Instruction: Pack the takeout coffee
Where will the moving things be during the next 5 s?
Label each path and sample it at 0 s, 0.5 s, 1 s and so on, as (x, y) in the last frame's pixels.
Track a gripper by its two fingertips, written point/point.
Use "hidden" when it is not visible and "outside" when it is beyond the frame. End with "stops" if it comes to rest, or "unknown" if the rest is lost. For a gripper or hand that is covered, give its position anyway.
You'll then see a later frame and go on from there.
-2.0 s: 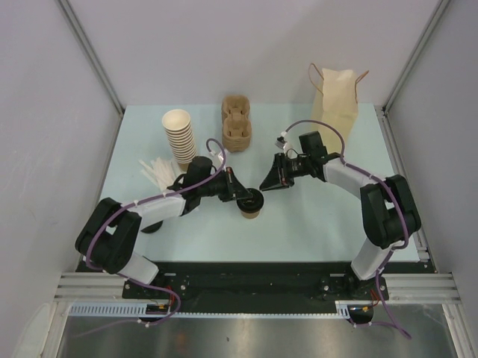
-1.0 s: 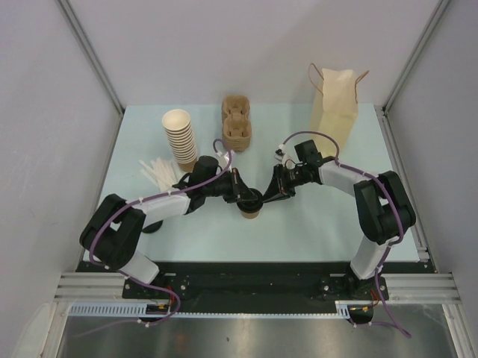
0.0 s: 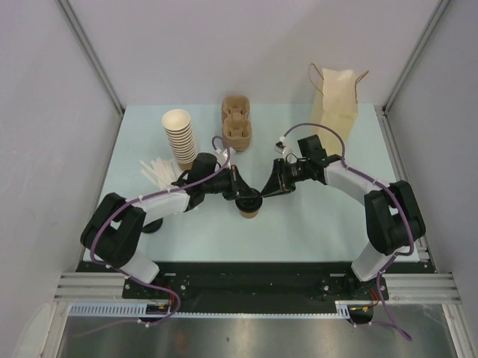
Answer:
robot's left gripper: (256, 194)/(256, 194) (242, 184)/(242, 184) (234, 201)/(235, 201) (235, 199)/(237, 199) (230, 195)/(238, 194) (217, 192)/(229, 192) (205, 171)/(219, 172) (205, 170)/(219, 170) (205, 170)/(219, 170) (205, 168)/(219, 168) (202, 168)/(216, 166)
robot's right gripper: (261, 194)/(263, 195) (250, 193)/(251, 194) (247, 197)/(249, 198) (246, 197)/(248, 198) (245, 195)/(250, 197) (242, 192)/(255, 183) (244, 208)/(256, 189) (243, 208)/(256, 189) (247, 207)/(259, 188) (249, 208)/(262, 190) (249, 209)/(260, 193)

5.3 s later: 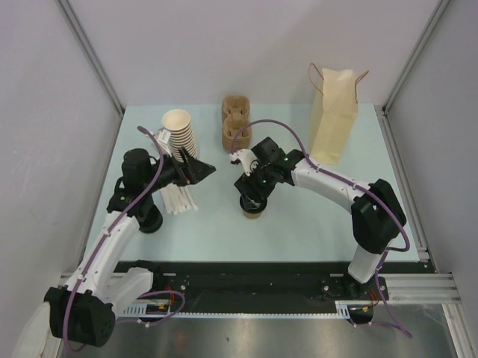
brown coffee cup with black lid: (253, 204) (224, 179) (218, 178) stops
robot's left gripper: (201, 169)/(214, 167) (185, 164)/(199, 160) (182, 164)/(196, 160) (182, 164)/(196, 160) (182, 164)/(196, 160) (182, 160)/(195, 157) (180, 160)/(194, 157) (178, 161)/(192, 157) stops
robot's right gripper: (247, 206)/(258, 192) (217, 180)/(228, 167) (212, 181)/(224, 168) (210, 181)/(223, 167) (230, 129)/(238, 121) (227, 114)/(234, 109) (226, 115)/(232, 112) (225, 115)/(231, 112) (226, 115)/(230, 113) (228, 113)/(228, 113) (229, 109)/(229, 109)

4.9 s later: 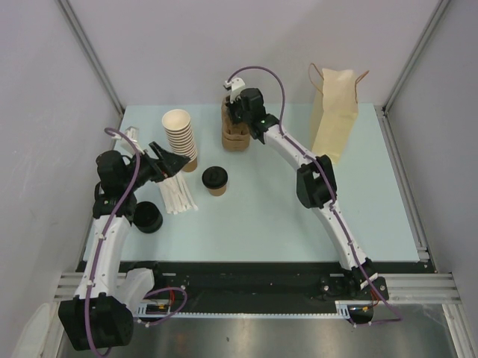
robot's right gripper: (228, 111)/(228, 111) (227, 96)/(227, 96) (220, 107)/(225, 104) (224, 117)/(230, 115) (222, 120)/(228, 118) (222, 122)/(228, 120) (224, 123)/(228, 121) (222, 124)/(230, 121) (225, 123)/(225, 123) (223, 125)/(230, 123) (233, 128)/(242, 117)

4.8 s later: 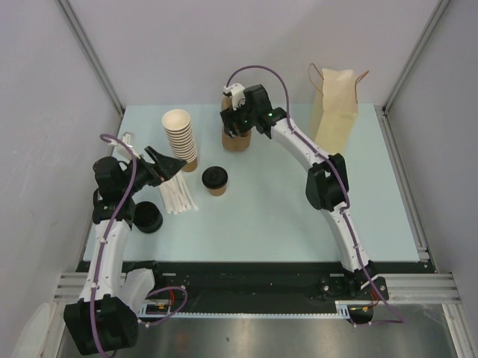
brown pulp cup carrier: (236, 119) (236, 119) (236, 119) (236, 119) (236, 118) (236, 115) stops
robot's right gripper: (226, 132)/(240, 122) (240, 136)/(242, 123) (238, 141)/(238, 131) (238, 140)/(238, 136) (238, 139)/(238, 139) (237, 132)/(237, 132) (238, 126)/(238, 126) (235, 129)/(235, 129) (235, 135)/(235, 135) (233, 127)/(233, 127) (233, 129)/(233, 124)

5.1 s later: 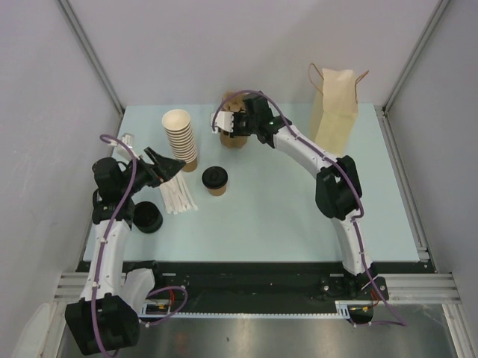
brown pulp cup carrier: (235, 114) (235, 116) (235, 116) (235, 116) (235, 116) (235, 114) (235, 112) (235, 109) (235, 106) (235, 101) (235, 97)
robot's left gripper: (172, 167)/(184, 162) (172, 167)/(184, 162) (173, 168)/(184, 162) (173, 168)/(184, 162) (173, 169)/(185, 163) (173, 169)/(185, 163) (172, 168)/(184, 164) (172, 168)/(184, 164) (171, 167)/(184, 164) (171, 167)/(184, 164) (162, 148)/(178, 148)
robot's right gripper: (232, 127)/(233, 122) (235, 133)/(235, 127) (236, 138)/(236, 134) (235, 136)/(235, 132) (235, 134)/(235, 134) (235, 132)/(235, 132) (235, 129)/(235, 129) (235, 119)/(235, 119) (234, 114)/(234, 114) (234, 114)/(234, 114) (236, 118)/(236, 118)

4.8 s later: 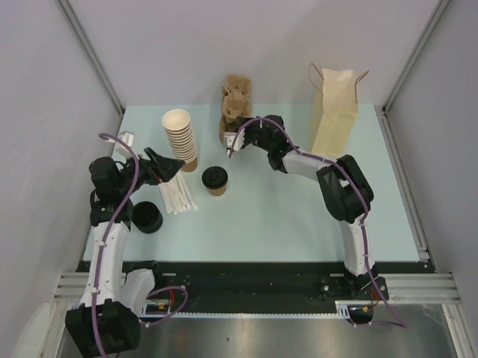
brown pulp cup carrier: (237, 99) (232, 91) (232, 92) (233, 93) (234, 96) (235, 97) (237, 97) (238, 98) (240, 99) (239, 83) (233, 66)
robot's left gripper: (169, 163)/(183, 161) (170, 76)/(191, 79) (213, 88)/(229, 87) (217, 87)/(230, 86) (221, 94)/(232, 94) (221, 99)/(232, 98) (229, 98)/(229, 98) (230, 101)/(230, 101) (230, 101)/(230, 101) (231, 82)/(231, 82) (211, 82)/(211, 82)
robot's right gripper: (236, 118)/(236, 118) (232, 113)/(232, 113) (231, 113)/(231, 113) (233, 115)/(233, 115) (234, 117)/(234, 117) (236, 118)/(236, 118) (236, 119)/(236, 119) (237, 122)/(237, 121) (238, 131)/(238, 115) (244, 119)/(250, 95) (276, 81)/(301, 63)

